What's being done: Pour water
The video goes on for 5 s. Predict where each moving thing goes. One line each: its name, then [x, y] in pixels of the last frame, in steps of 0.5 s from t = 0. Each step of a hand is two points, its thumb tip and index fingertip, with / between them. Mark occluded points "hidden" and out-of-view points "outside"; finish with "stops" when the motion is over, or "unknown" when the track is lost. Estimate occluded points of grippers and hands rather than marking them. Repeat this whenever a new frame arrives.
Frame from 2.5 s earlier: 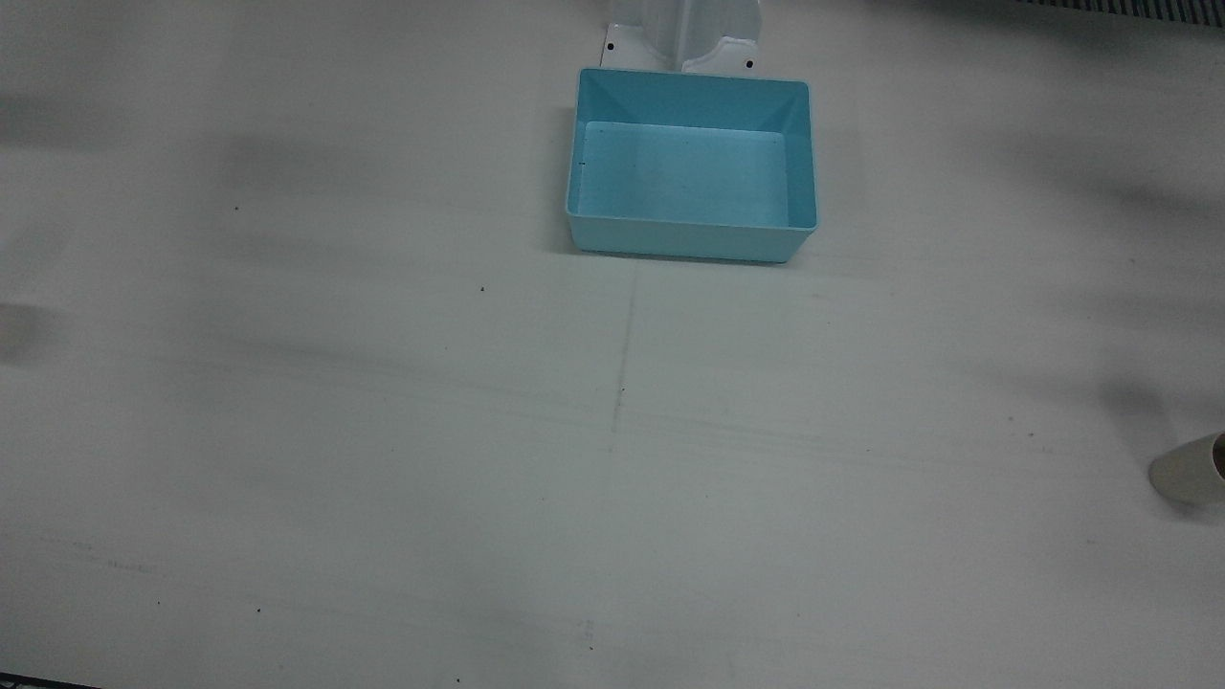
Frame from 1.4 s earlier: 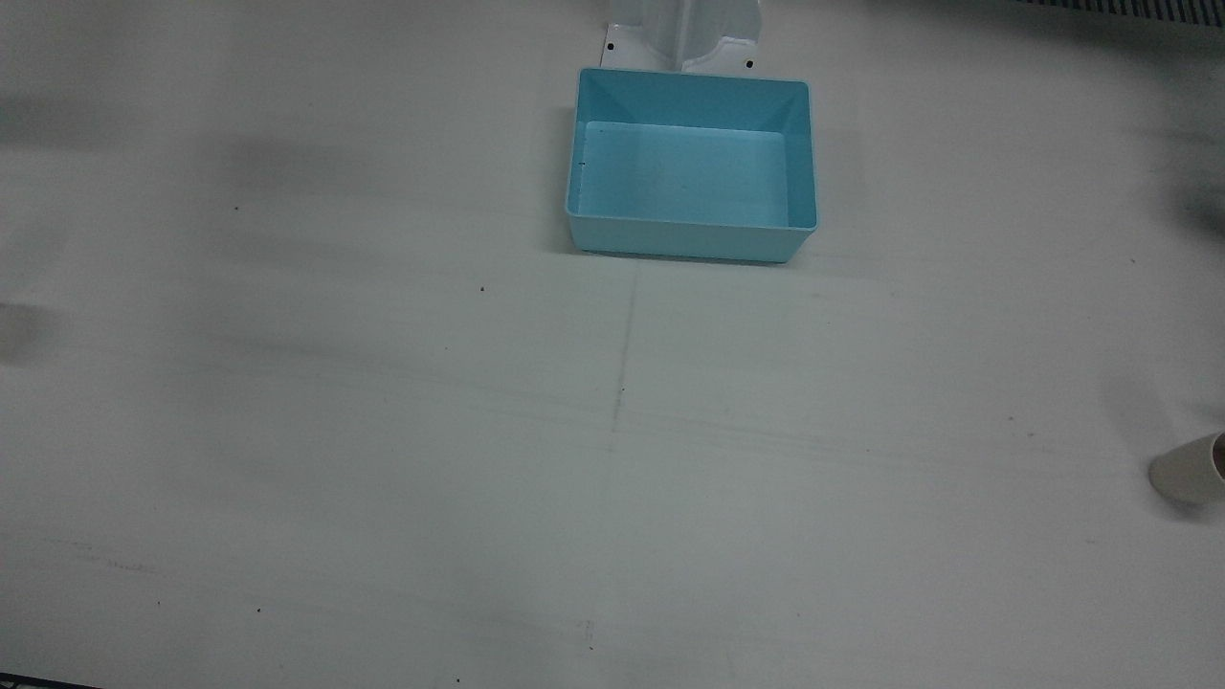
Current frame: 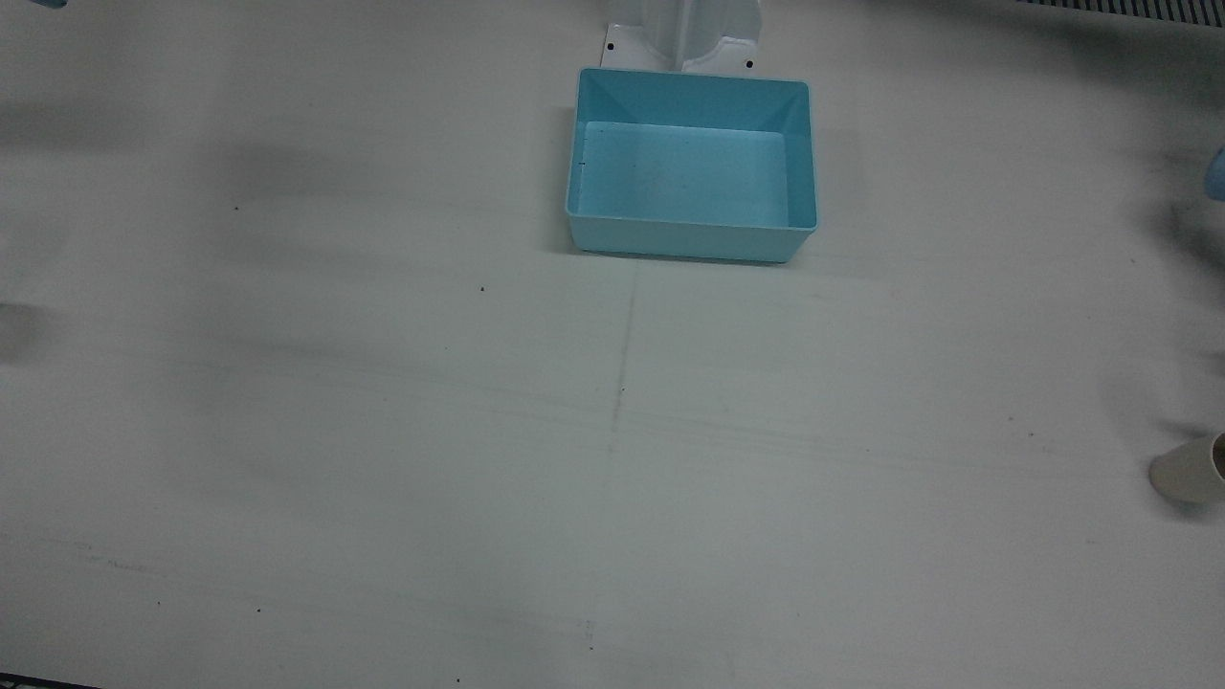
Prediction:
right robot hand: outside outside [1206, 389]/[1223, 536] [1204, 389]/[1223, 536] [1198, 389]/[1223, 538] [1173, 391]/[1223, 542] [1151, 392]/[1223, 546] [1144, 392]/[1223, 549] [1138, 397]/[1223, 554] [1144, 399]/[1223, 553] [1151, 400]/[1223, 548]

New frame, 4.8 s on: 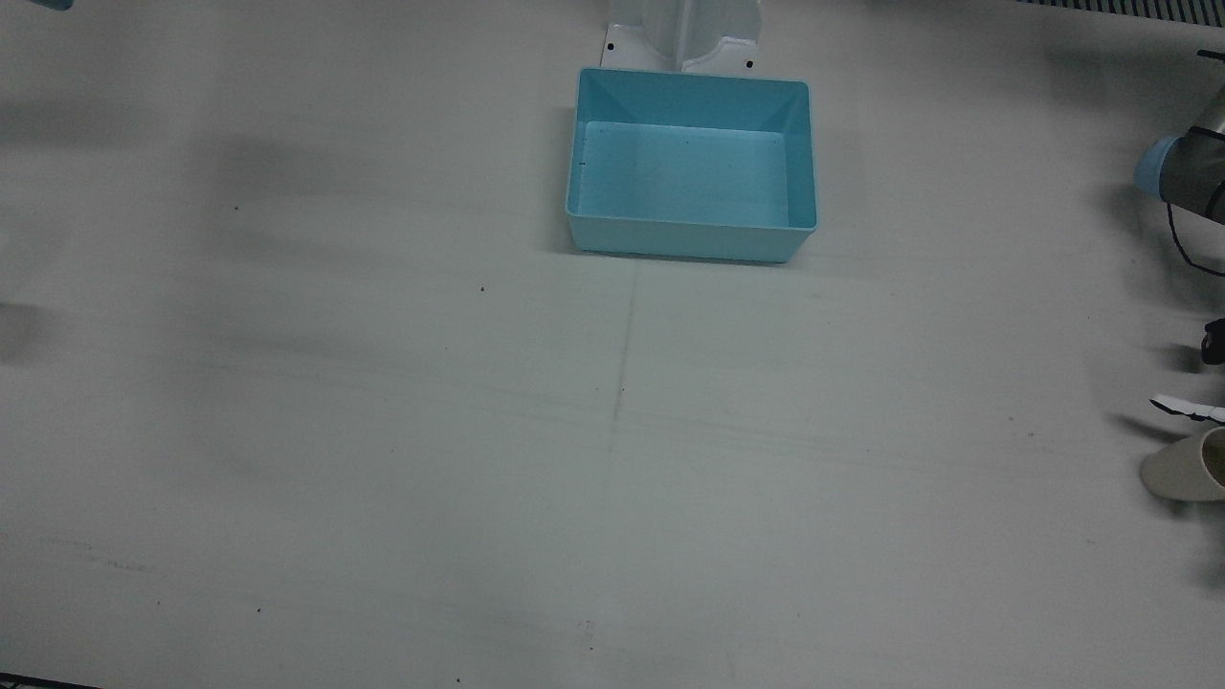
beige cup: [1191, 465] [1191, 465] [1191, 465] [1191, 465] [1191, 465] [1191, 465] [1189, 464] [1186, 463] [1183, 461] [1166, 441] [1146, 415]
right robot hand: [1152, 398]/[1223, 549] [1150, 403]/[1223, 546] [1148, 407]/[1223, 542] [1145, 411]/[1221, 534] [1142, 415]/[1211, 522] [1139, 419]/[1201, 509] [1135, 422]/[1192, 501] [1131, 423]/[1187, 499] [1126, 425]/[1182, 498] [1105, 416]/[1155, 480] [1079, 404]/[1123, 458]

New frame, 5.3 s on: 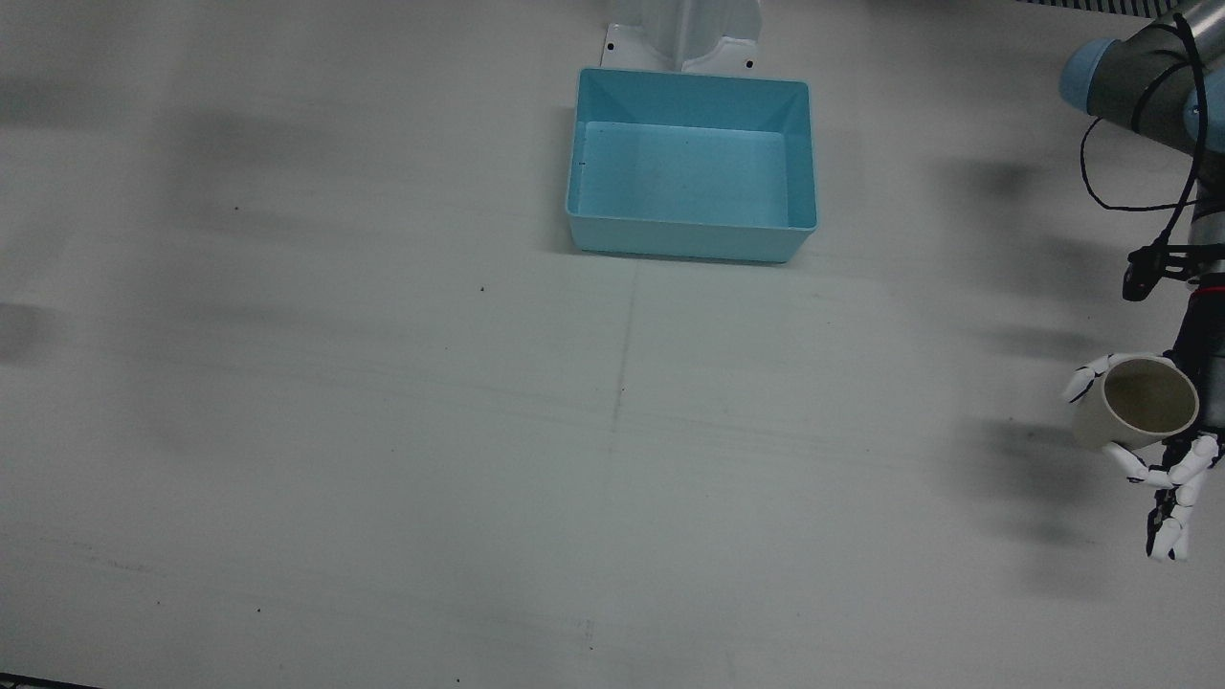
beige cup: [1135, 402] [1096, 401] [1056, 401] [1021, 399] [1007, 396] [994, 393] stops
right robot hand: [1066, 398]/[1106, 446] [1029, 397]/[1065, 446] [991, 397]/[1025, 446] [959, 395]/[989, 445] [947, 391]/[974, 440] [936, 387]/[959, 435] [932, 387]/[956, 434] stops

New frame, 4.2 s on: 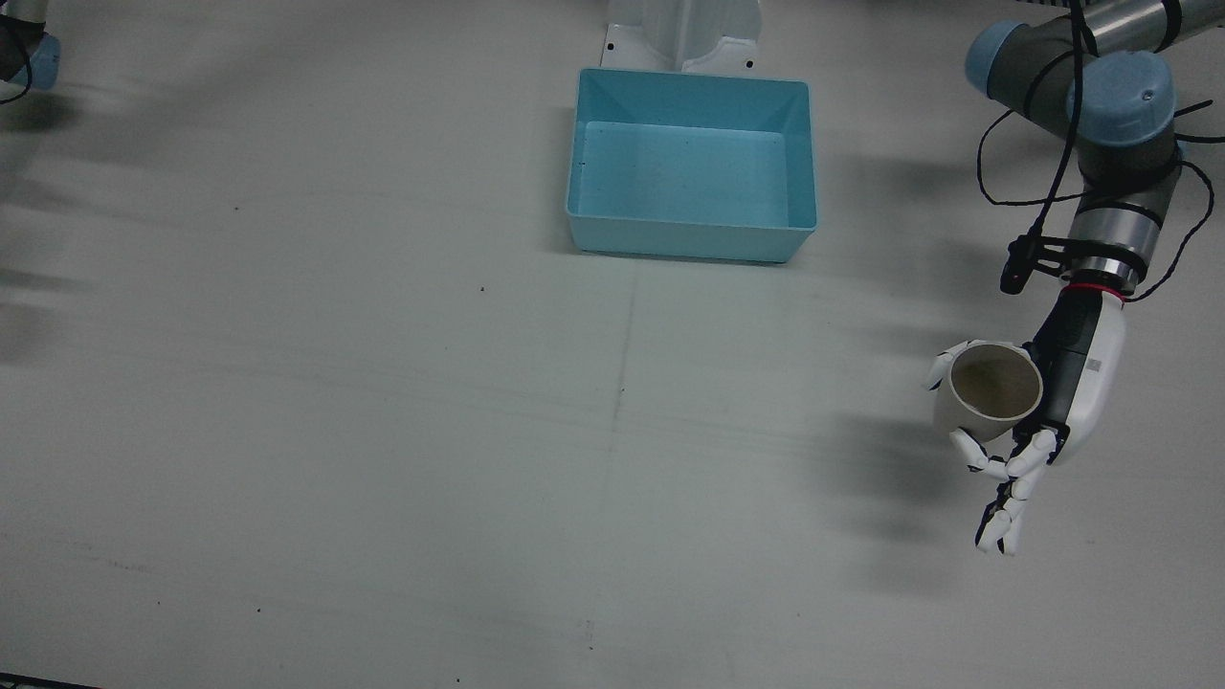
beige cup: [988, 390] [986, 390] [985, 389] [983, 389] [982, 388] [980, 387] [979, 385] [968, 384] [944, 381] [884, 380] [818, 377]
right robot hand: [928, 385]/[953, 433] [927, 385]/[952, 431] [925, 385]/[950, 431] [925, 384]/[948, 430] [924, 383]/[947, 428] [923, 382]/[946, 427] [921, 381]/[944, 426] [911, 380]/[934, 424] [890, 377]/[911, 421] [850, 363]/[853, 417] [806, 347]/[790, 411]

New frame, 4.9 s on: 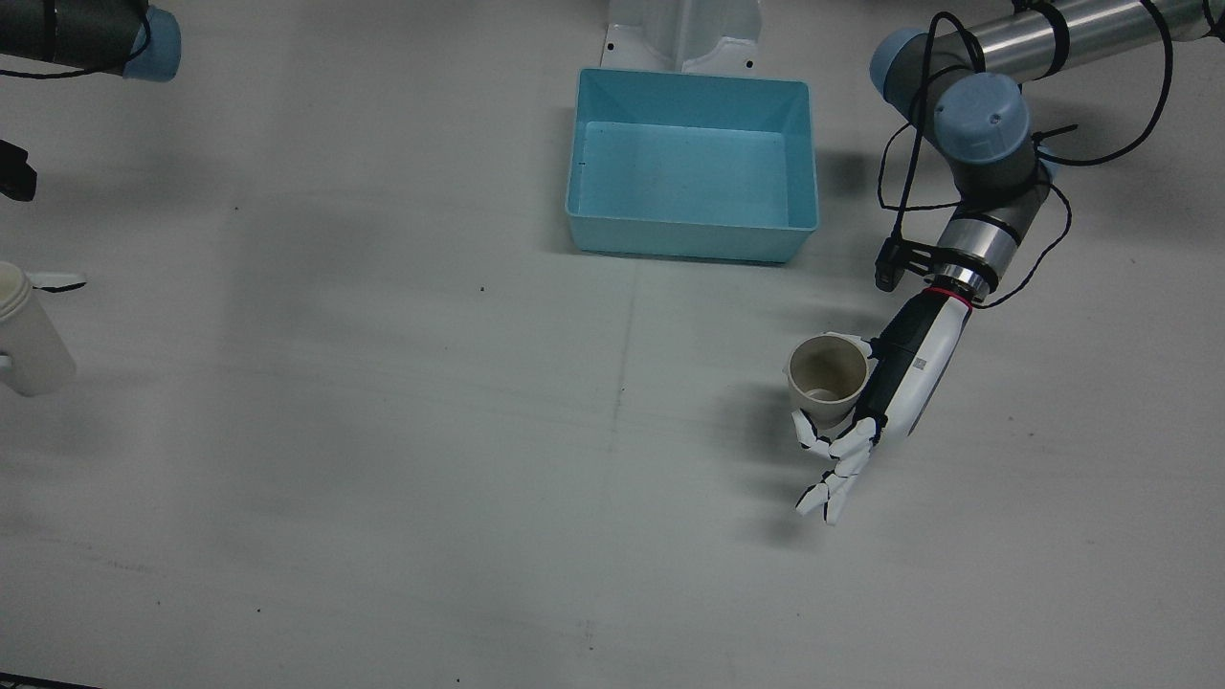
beige cup: [827, 379] [777, 368] [725, 357] [662, 348] [601, 339] [600, 339] [597, 337] [591, 331] [585, 325] stops
white stacked paper cup: [15, 329] [131, 317] [236, 305] [269, 299] [303, 293] [406, 284] [461, 274] [441, 261] [420, 248] [392, 224] [351, 206]
left robot hand: [84, 281]/[12, 362] [206, 277]/[141, 356] [316, 273]/[258, 350] [344, 269]/[287, 348] [373, 264]/[318, 346] [438, 245]/[420, 337] [474, 229]/[472, 325] [463, 219]/[446, 310] [451, 208]/[420, 294] [441, 192]/[390, 272] [418, 182]/[346, 256]
right robot hand: [814, 348]/[798, 413] [768, 340]/[748, 400] [721, 332]/[696, 387] [660, 322]/[634, 378] [601, 312]/[572, 369] [600, 312]/[571, 369] [598, 310]/[568, 367] [593, 306]/[564, 359] [589, 302]/[559, 352] stops

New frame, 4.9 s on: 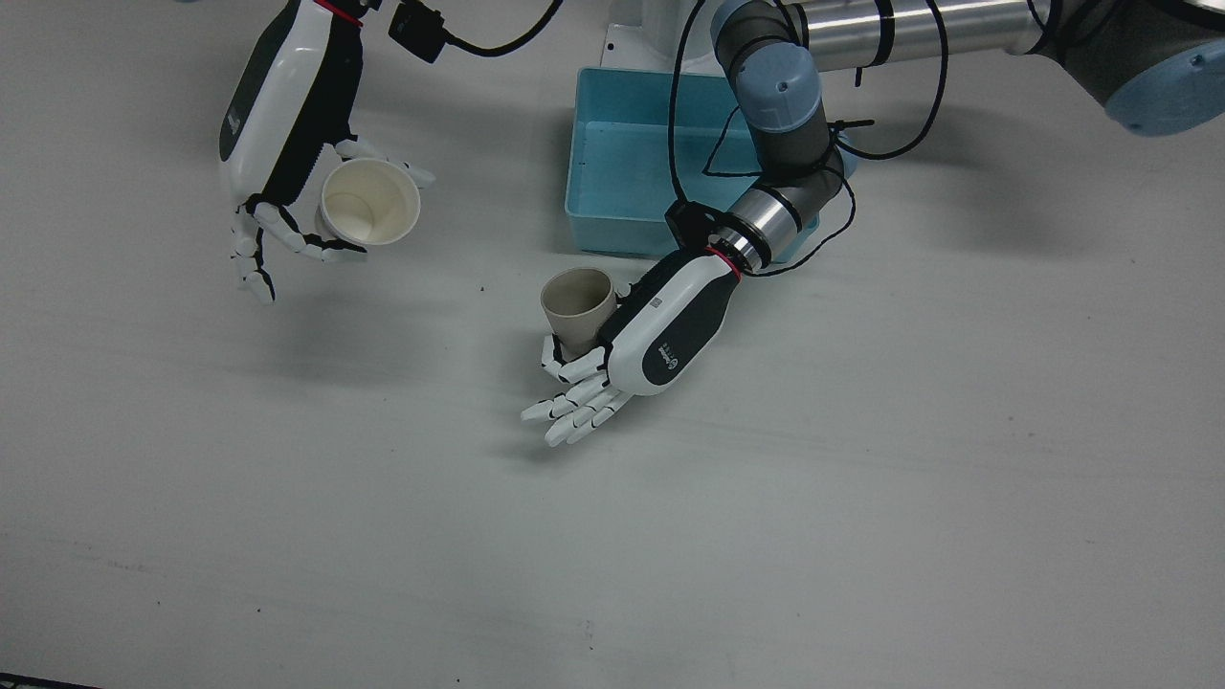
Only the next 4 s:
beige cup: [578, 312] [624, 337] [669, 361] [725, 409] [860, 445] [998, 480] [1081, 493] [1130, 493] [1179, 492]
white stacked paper cup: [369, 205] [261, 210] [153, 216] [120, 246] [75, 225] [30, 202] [11, 187] [7, 177] [3, 167]
left robot hand: [433, 178]/[366, 255] [347, 199]/[256, 263] [262, 220]/[146, 271] [214, 211]/[83, 283] [134, 174]/[47, 250] [52, 135]/[13, 214] outside outside outside
right robot hand: [582, 291]/[549, 339] [627, 311]/[592, 366] [673, 331]/[635, 393] [733, 373]/[689, 444] [838, 419]/[821, 481] [945, 465]/[957, 518] [1018, 483]/[1043, 531] [1071, 483]/[1099, 530] [1123, 484]/[1155, 529]

